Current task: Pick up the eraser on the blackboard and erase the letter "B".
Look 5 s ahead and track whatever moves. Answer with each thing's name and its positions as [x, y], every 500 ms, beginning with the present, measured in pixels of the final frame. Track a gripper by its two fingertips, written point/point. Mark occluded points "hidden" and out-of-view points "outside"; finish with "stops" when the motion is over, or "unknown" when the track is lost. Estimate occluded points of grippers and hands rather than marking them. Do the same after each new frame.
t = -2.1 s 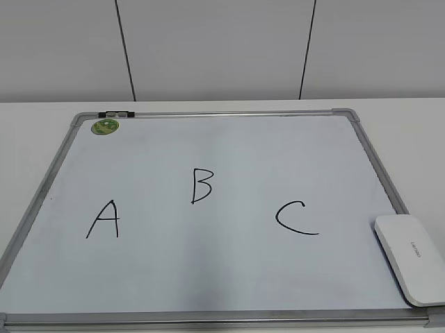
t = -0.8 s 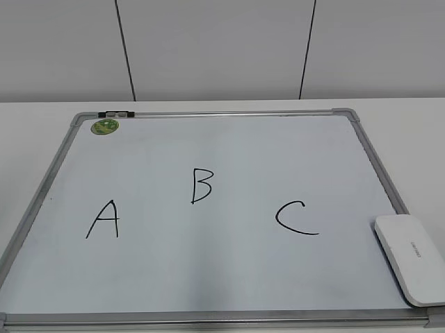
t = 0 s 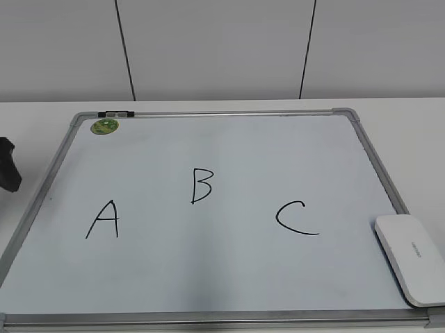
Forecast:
robot's left gripper: outside/[32, 182] [26, 162]/[56, 161] [42, 176]/[63, 176] [42, 185]/[61, 184] [48, 191]/[62, 190] [55, 191]/[60, 191] stops
robot's right gripper: outside outside outside outside outside outside outside outside outside [418, 241]/outside [405, 259]/outside

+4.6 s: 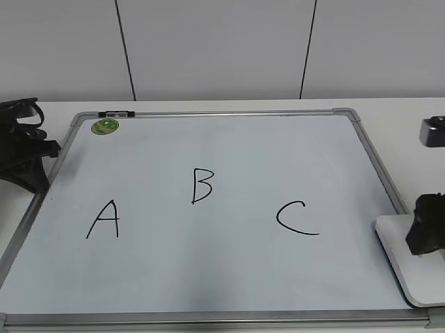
white eraser: [412, 259] [413, 260] [414, 261] [414, 262] [363, 215] [309, 166] [246, 168] [235, 174] [208, 190] [187, 202] [210, 187]
robot's right gripper: [417, 250]/outside [401, 259]/outside [392, 267]/[435, 260] [395, 268]/[433, 262] [390, 244]/[428, 239] [293, 169]/[325, 159] [227, 169]/[254, 158] [215, 178]/[241, 168] [198, 189]/[224, 175] [162, 212]/[189, 192] [191, 192]/[217, 176]

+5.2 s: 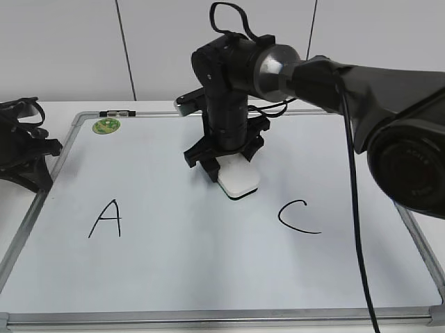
white eraser: [232, 173] [239, 140] [300, 158] [361, 175] [380, 179] [376, 175] [371, 173] stops
robot's left gripper: [58, 192]/[65, 192] [58, 193]/[66, 192] [58, 192]/[66, 191] [58, 192]/[66, 191] [58, 192]/[66, 191] [58, 193]/[66, 192] [58, 193]/[66, 192] [52, 189]/[73, 186] [28, 125]/[57, 121] [3, 34]/[40, 34] outside
robot's right gripper: [218, 178]/[243, 163] [219, 145]/[245, 131] [271, 143]/[299, 127] [352, 188]/[387, 180] [374, 178]/[409, 177] [358, 166]/[390, 166] [352, 174]/[388, 174] [362, 136]/[401, 135] [384, 85]/[425, 82] [430, 83]/outside outside

